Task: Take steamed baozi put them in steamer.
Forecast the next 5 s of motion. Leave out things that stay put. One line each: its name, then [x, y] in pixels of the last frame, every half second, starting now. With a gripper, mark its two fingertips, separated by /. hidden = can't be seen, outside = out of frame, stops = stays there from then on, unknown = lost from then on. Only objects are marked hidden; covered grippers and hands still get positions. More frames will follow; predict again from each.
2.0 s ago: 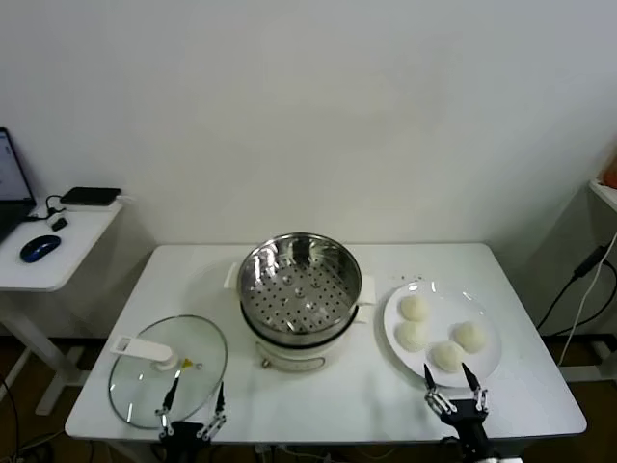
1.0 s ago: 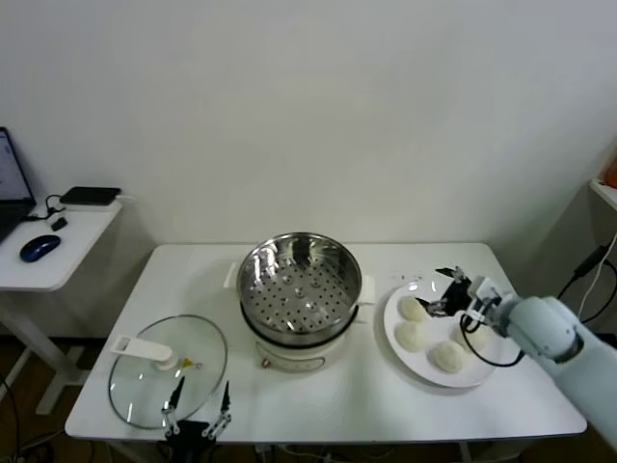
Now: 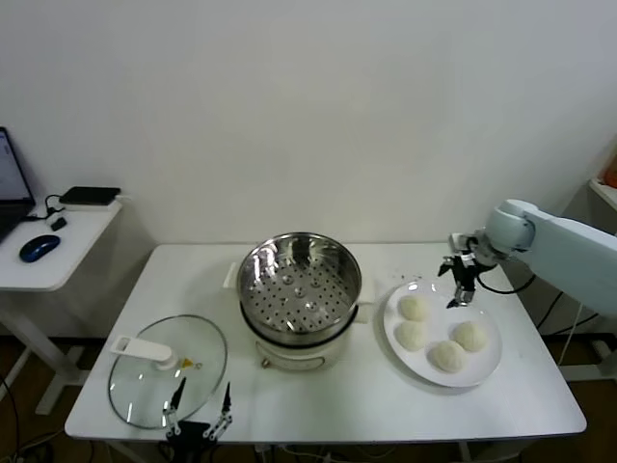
white steamed bun: [414, 308] [414, 308] [414, 308] [414, 308] [414, 303] [393, 261] [340, 243] [312, 247] [305, 259] stops
robot's right gripper: [437, 278]/[445, 309] [423, 288]/[430, 317] [418, 289]/[424, 317] [415, 294]/[420, 317] [416, 288]/[421, 308] [385, 239]/[397, 260] [320, 230]/[342, 245] [299, 239]/[323, 246] [293, 254]/[318, 261] [299, 237]/[332, 249] [350, 243]/[383, 265]

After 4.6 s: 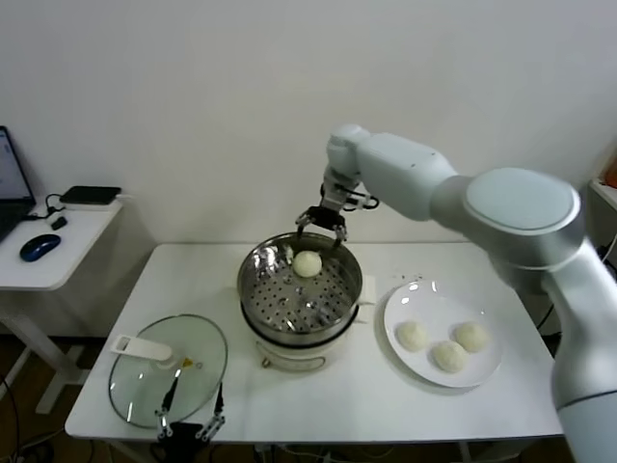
white steamed bun: [412, 336] [412, 336] [412, 336] [412, 336] [412, 336] [411, 335] [412, 330] [403, 299] [358, 271] [305, 263] [293, 274]
robot's right gripper: [307, 234]/[340, 247] [359, 249]/[389, 275] [407, 282]/[420, 315] [421, 311]/[429, 344] [417, 316]/[424, 348] [412, 317]/[419, 348] [413, 320]/[418, 341] [406, 286]/[411, 308] [356, 240]/[360, 264] [300, 251]/[303, 274] [288, 267]/[290, 290]

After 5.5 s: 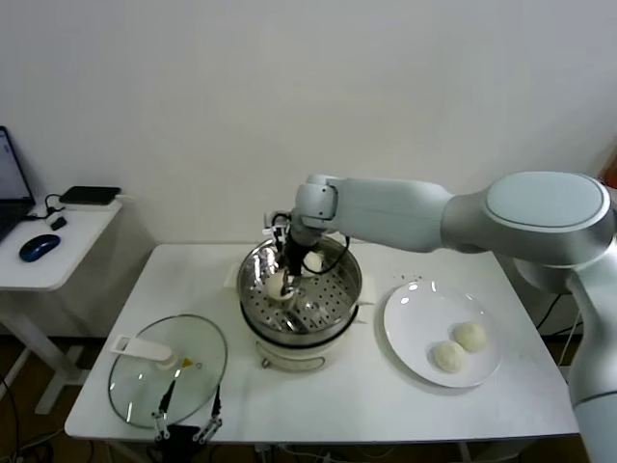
white steamed bun: [448, 356] [448, 356] [448, 356] [448, 356] [448, 356] [448, 355] [448, 354] [415, 314] [376, 284] [323, 294] [301, 310]
robot's right gripper: [282, 265]/[284, 294] [317, 250]/[323, 282] [406, 267]/[420, 299] [445, 307]/[460, 340] [450, 331]/[464, 365] [446, 337]/[459, 368] [446, 338]/[455, 360] [430, 300]/[443, 321] [363, 268]/[385, 285] [310, 288]/[336, 296] [289, 303]/[315, 308]

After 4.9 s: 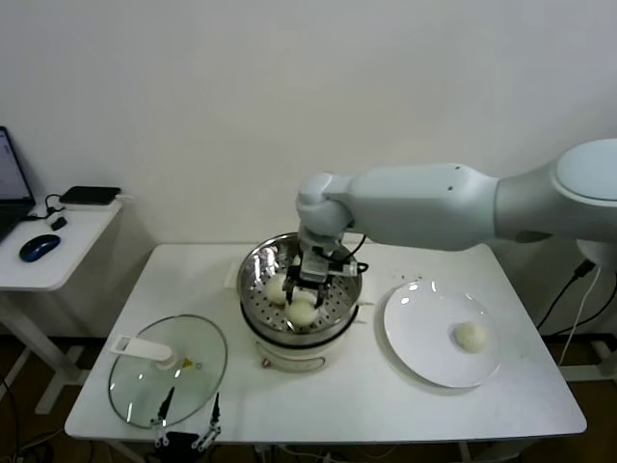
white steamed bun: [469, 337] [469, 337] [469, 337] [469, 337] [469, 337] [469, 337] [468, 332] [449, 302] [390, 253] [344, 269] [332, 286]
robot's right gripper: [291, 301]/[317, 306] [280, 298]/[316, 305] [344, 256]/[379, 273] [439, 262]/[465, 290] [469, 295]/[488, 325] [469, 316]/[486, 346] [470, 324]/[480, 344] [452, 292]/[461, 310] [393, 243]/[400, 263] [347, 257]/[353, 277] [334, 273]/[339, 294]

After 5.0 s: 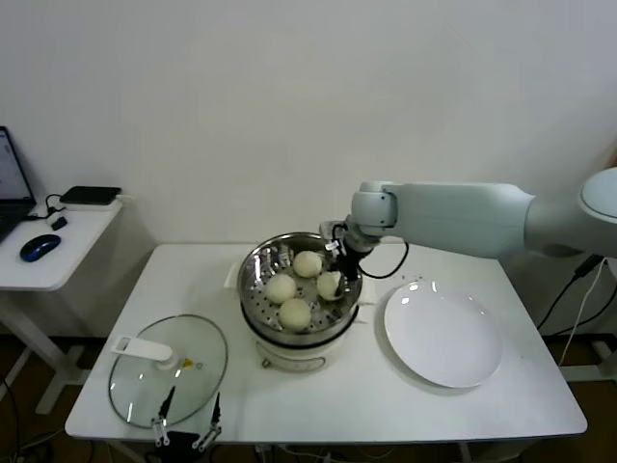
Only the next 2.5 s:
robot's right gripper: [334, 273]/[339, 294] [336, 260]/[343, 293] [347, 225]/[341, 259] [387, 222]/[366, 250] [413, 255]/[383, 273] [433, 324]/[399, 333]

